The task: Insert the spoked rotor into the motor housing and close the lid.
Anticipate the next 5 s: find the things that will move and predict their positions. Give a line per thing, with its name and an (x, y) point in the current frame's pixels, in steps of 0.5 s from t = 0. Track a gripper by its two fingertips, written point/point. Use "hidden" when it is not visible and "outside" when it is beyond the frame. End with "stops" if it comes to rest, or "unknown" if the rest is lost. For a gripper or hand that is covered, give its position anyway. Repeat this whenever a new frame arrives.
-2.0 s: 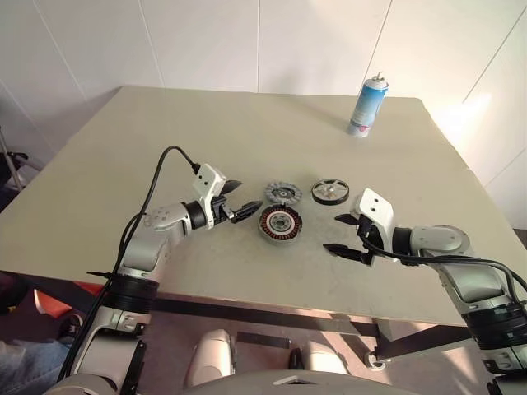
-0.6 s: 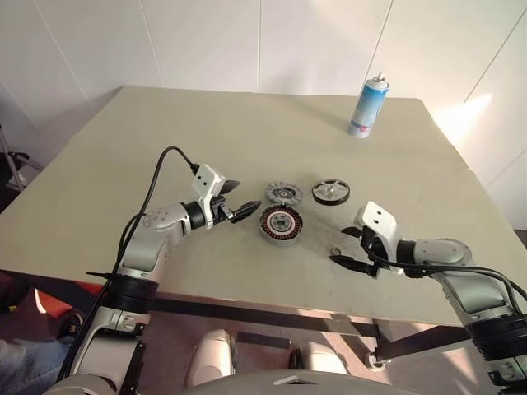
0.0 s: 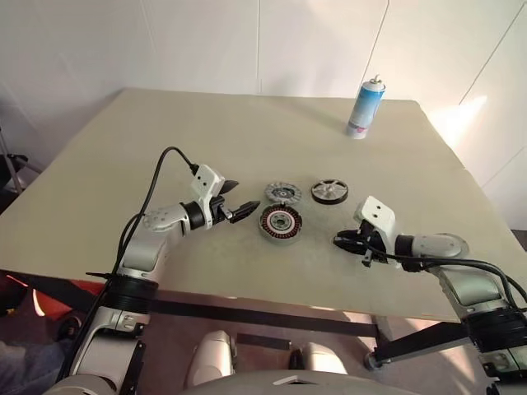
small metal ring: (338, 240) (317, 224) (297, 223) (277, 221) stops
left gripper: (240, 183)/(260, 202) (237, 184)/(258, 202) (234, 185)/(255, 203) (231, 186)/(253, 204) stops
right gripper: (337, 235)/(333, 241) (316, 219)/(312, 226) (297, 217)/(292, 224) (278, 216)/(273, 222) (278, 206)/(264, 235) (278, 201)/(268, 217) (276, 208)/(273, 214) (278, 207)/(276, 211) (276, 210)/(273, 215) (277, 202)/(273, 206) (306, 184)/(303, 188)

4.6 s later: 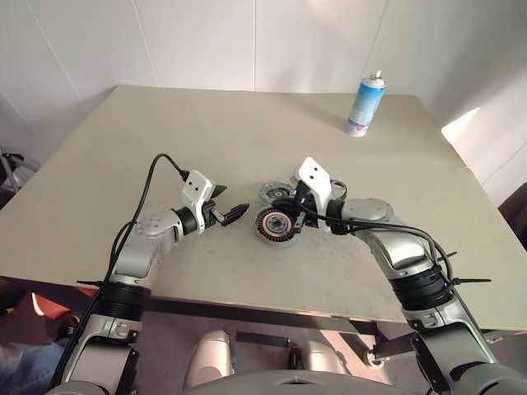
spoked rotor: (329, 192) (329, 192) (329, 192) (325, 190) (319, 188) (313, 186) (310, 182) (310, 180) (309, 170) (296, 177) (279, 209)
left gripper: (227, 187)/(249, 204) (228, 188)/(250, 205) (228, 189)/(250, 206) (229, 191)/(251, 208) (229, 192)/(251, 209) (229, 192)/(250, 210) (229, 194)/(250, 212) (230, 194)/(251, 212) (229, 194)/(251, 213) (229, 197)/(250, 215) (228, 199)/(248, 218)
right gripper: (274, 199)/(271, 203) (314, 180)/(311, 184) (353, 160)/(352, 165) (360, 165)/(358, 170) (343, 177)/(340, 182) (325, 189)/(322, 193) (319, 188)/(316, 194) (313, 180)/(313, 185) (310, 171)/(312, 177) (300, 180)/(301, 185) (284, 210)/(286, 216)

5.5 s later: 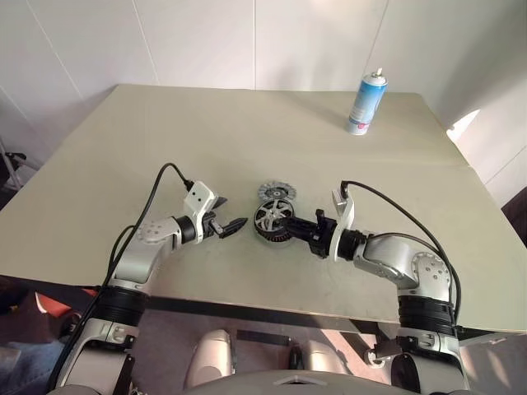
right gripper: (280, 219)/(282, 225) (282, 210)/(287, 220) (293, 211)/(296, 216) (298, 201)/(301, 204) (286, 197)/(276, 207) (281, 210)/(273, 218) (289, 205)/(280, 214) (280, 212)/(272, 222) (289, 213)/(282, 224) (300, 218)/(302, 239) (292, 225)/(293, 252)

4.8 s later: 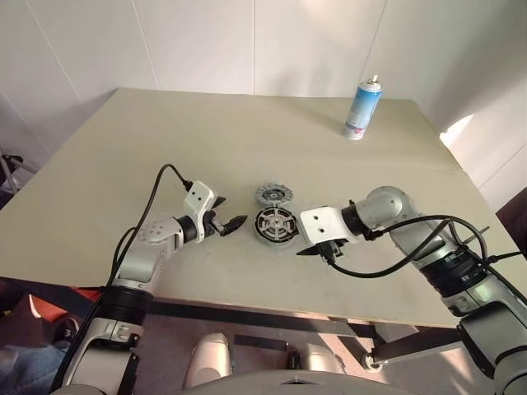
spoked rotor: (277, 223) (277, 223) (277, 222) (284, 218) (298, 201) (289, 194) (282, 199) stops
round motor housing with copper coils: (277, 225) (277, 225) (277, 225) (284, 221) (298, 206) (289, 198) (282, 203) stops
round gray motor lid: (274, 195) (274, 195) (274, 195) (286, 190) hidden hidden (321, 209) stops
left gripper: (226, 198)/(248, 216) (226, 199)/(247, 216) (225, 199)/(246, 216) (223, 203)/(245, 220) (224, 212)/(247, 229) (227, 212)/(249, 229) (226, 211)/(248, 228) (226, 204)/(249, 221) stops
right gripper: (295, 226)/(296, 253) (288, 222)/(287, 250) (288, 220)/(286, 246) (291, 213)/(287, 237) (292, 193)/(288, 206) (279, 183)/(274, 190) (259, 173)/(257, 179) (292, 169)/(290, 172) (331, 199)/(335, 211) (327, 213)/(331, 226) (324, 212)/(331, 227)

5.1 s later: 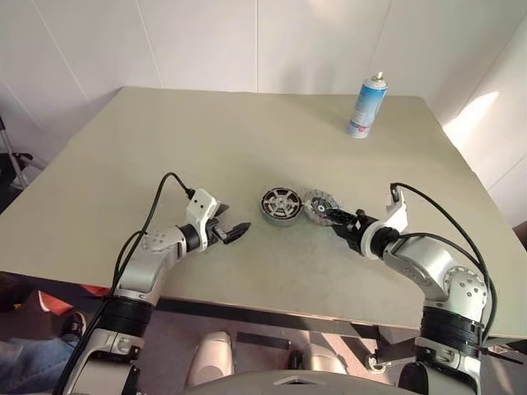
spoked rotor: (280, 202) (280, 202) (280, 202) (280, 202) (280, 202) (277, 203) (278, 204) (268, 202) (271, 207) (274, 211) (274, 211)
round gray motor lid: (321, 207) (322, 208) (322, 207) (323, 208) (319, 208) (315, 204) (318, 192) (286, 179) (290, 186) (295, 194) (295, 195)
right gripper: (324, 211)/(332, 226) (326, 220)/(332, 235) (325, 204)/(331, 218) (327, 211)/(333, 225) (324, 214)/(331, 226) (315, 207)/(321, 216) (301, 188)/(309, 197) (276, 170)/(279, 179) (279, 174)/(281, 183) (282, 179)/(284, 187) (278, 177)/(279, 184)

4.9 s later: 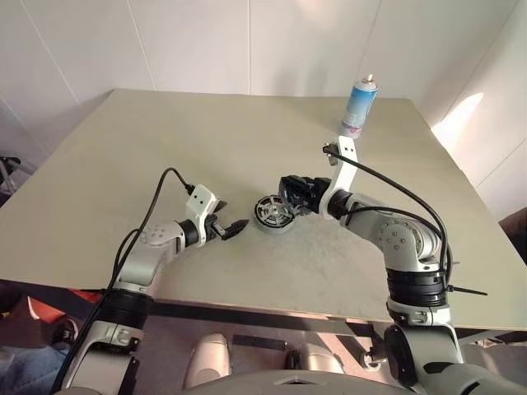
round gray motor lid: (296, 196) (291, 193) (287, 192) (285, 191) (281, 207) (279, 219) (282, 219) (284, 218) (281, 212) (279, 206) (280, 206)
left gripper: (227, 202)/(249, 220) (224, 198)/(246, 216) (222, 198)/(243, 214) (221, 196)/(243, 213) (222, 194)/(243, 210) (225, 193)/(246, 210) (230, 192)/(251, 209) (234, 192)/(254, 210) (233, 193)/(253, 211) stops
right gripper: (282, 179)/(283, 187) (262, 170)/(262, 175) (252, 170)/(251, 173) (251, 169)/(249, 172) (245, 158)/(243, 161) (251, 160)/(247, 167) (274, 185)/(262, 201) (288, 200)/(271, 222) (286, 195)/(270, 217) (285, 191)/(268, 212) (286, 191)/(269, 211)

